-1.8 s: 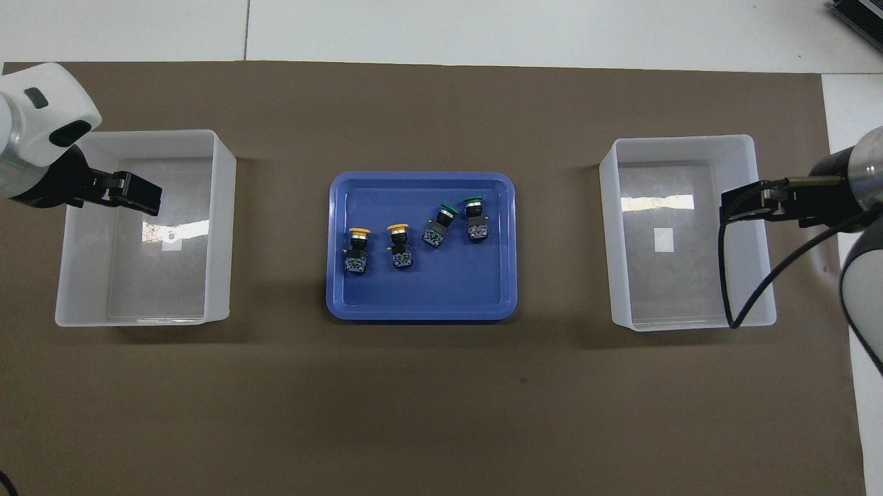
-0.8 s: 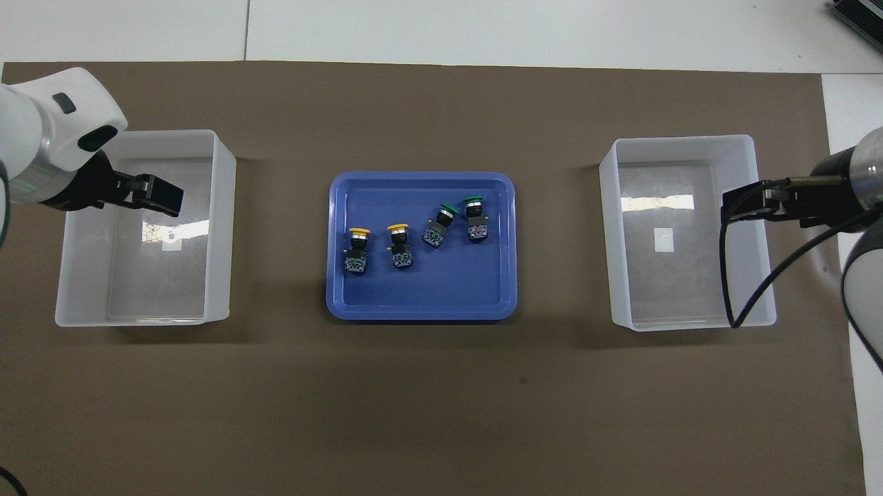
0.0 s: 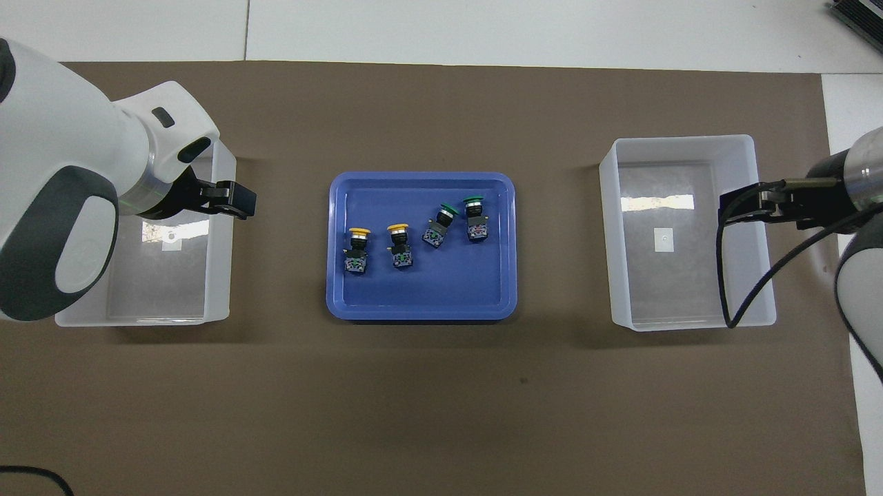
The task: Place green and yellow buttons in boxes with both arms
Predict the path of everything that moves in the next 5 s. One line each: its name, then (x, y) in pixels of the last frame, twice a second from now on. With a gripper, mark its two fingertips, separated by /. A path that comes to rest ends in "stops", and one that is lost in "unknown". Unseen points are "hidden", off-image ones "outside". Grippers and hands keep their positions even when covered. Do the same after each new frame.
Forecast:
green button: (476, 219) (476, 219) (476, 219) (476, 219) (476, 219) (476, 219) (476, 219) (476, 219) (475, 218) (502, 200) (561, 168)
robot's left gripper: (239, 209)/(171, 205) (186, 192)/(114, 191) (180, 191)/(109, 188) (191, 192)/(121, 189) (203, 195)/(134, 190) (225, 198)/(158, 192) (277, 201)/(216, 197) (329, 213)/(273, 212) (367, 220)/(318, 220) (379, 226)/(336, 228) (379, 235)/(340, 238)
robot's right gripper: (797, 219)/(724, 216) (773, 199)/(703, 197) (696, 191)/(632, 193) (571, 201)/(514, 202) (525, 214)/(472, 216) (506, 210)/(459, 217) (507, 217)/(462, 226) (504, 221)/(463, 228) (496, 222)/(468, 227) (492, 208)/(471, 212) (576, 176)/(553, 176)

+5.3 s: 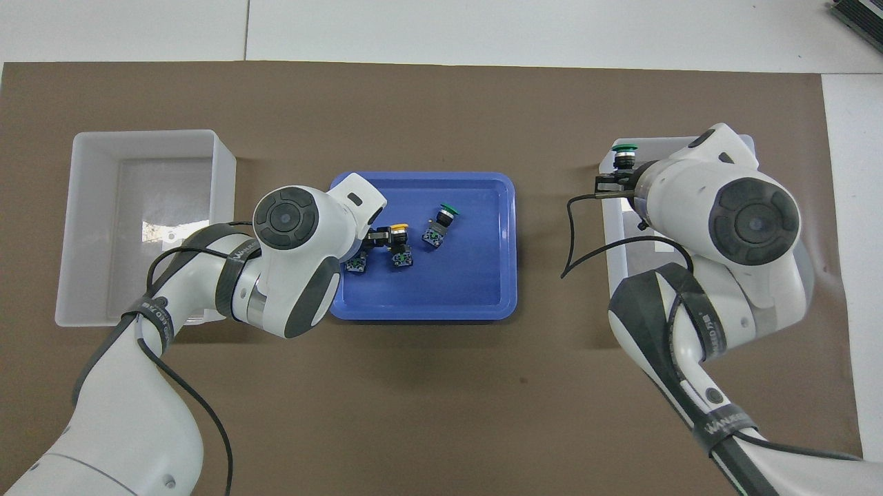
yellow button: (356, 251) (361, 252) (366, 253) (360, 232) (300, 191) (233, 172) (175, 173) (177, 193) (173, 203) (175, 212) (175, 212)
green button: (625, 169) (676, 186) (691, 194) (683, 181) (677, 180) (676, 180) (676, 180) hidden (676, 180) stops
robot's left gripper: (379, 239)/(342, 241) (373, 244)/(348, 246) (371, 242)/(354, 243) (368, 222)/(350, 224) (306, 178)/(287, 182) (234, 160)/(215, 164) (180, 160)/(161, 162) (186, 181)/(168, 182) (184, 195)/(166, 195) (181, 197)/(151, 197) (183, 165)/(152, 162)
robot's right gripper: (640, 179)/(616, 179) (696, 193)/(672, 195) (711, 195)/(689, 197) (698, 184)/(678, 186) (697, 181)/(671, 183) (714, 172)/(663, 175) (675, 187)/(619, 180) (576, 201)/(524, 183) (516, 211)/(468, 187) (482, 234)/(438, 212) (473, 236)/(429, 216)

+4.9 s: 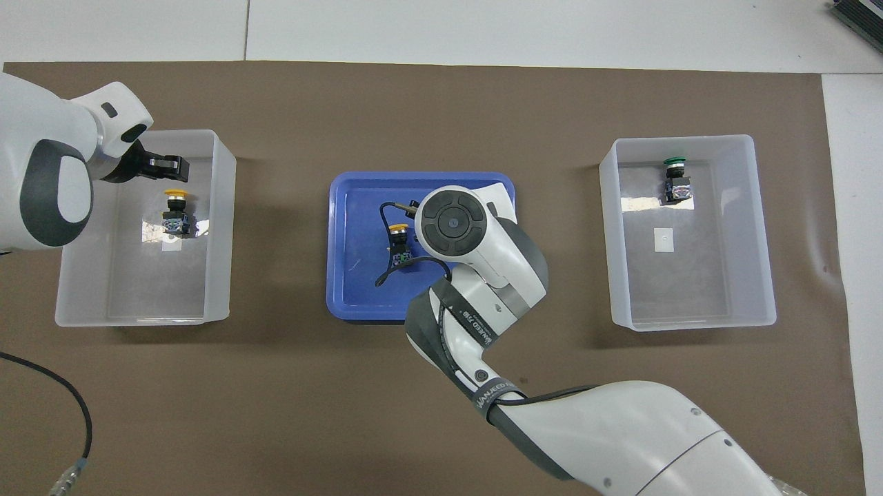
yellow button: (400, 245) (400, 245) (400, 245) (400, 245) (400, 245) (400, 245) (400, 245) hidden hidden hidden (315, 161)
green button: hidden hidden hidden hidden (577, 190) (632, 198) (657, 206) (661, 204) (649, 204) (638, 204) (634, 205)
robot's left gripper: (183, 173)/(153, 171) (241, 158)/(210, 159) (283, 166)/(254, 169) (308, 180)/(280, 184) (358, 197)/(330, 201) (401, 223)/(361, 228) (417, 239)/(374, 245) (421, 249)/(389, 254) (414, 247)/(393, 250) (409, 234)/(388, 238) (349, 176)/(326, 184)
robot's right gripper: (473, 236)/(429, 217) (466, 240)/(423, 221) (454, 236)/(433, 227) (484, 217)/(464, 210) (585, 194)/(561, 191) (647, 206)/(624, 206) (673, 212)/(650, 215) (675, 205)/(654, 209) (652, 208)/(632, 211) (652, 207)/(630, 209) (674, 193)/(626, 198)

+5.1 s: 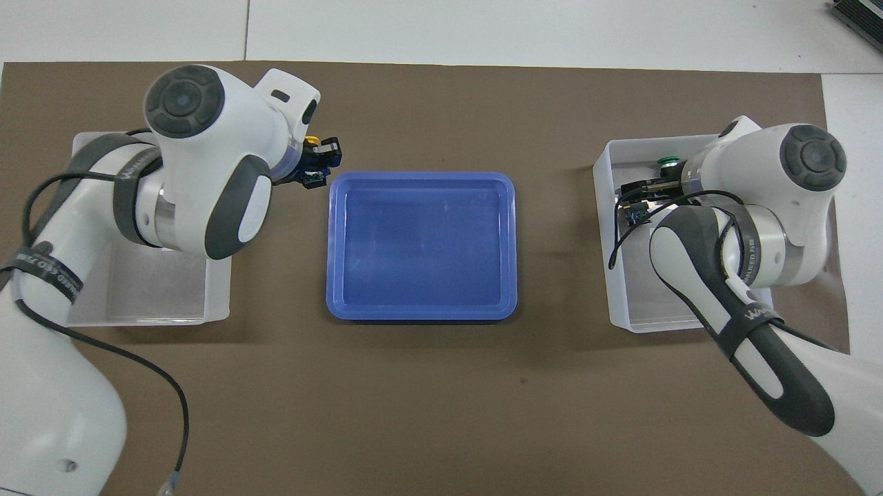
yellow button: (315, 161) (169, 154) (131, 184) (134, 214) (149, 221) stops
robot's left gripper: (321, 166)/(298, 174) (166, 156)/(140, 161) (145, 193)/(120, 196) (142, 219)/(119, 223) (153, 217)/(109, 221) (144, 177)/(88, 178) (172, 171)/(109, 165) (179, 166)/(112, 159) (161, 164)/(90, 161) (138, 169)/(68, 169) (131, 169)/(60, 169)
robot's right gripper: (680, 190)/(630, 194) (720, 189)/(662, 191) (786, 203)/(720, 201) (841, 215)/(767, 211) (830, 229)/(758, 225) (826, 229)/(754, 225) (826, 229)/(753, 225) (826, 229)/(753, 225) (815, 227)/(743, 225) (804, 224)/(731, 224) (803, 224)/(729, 222)

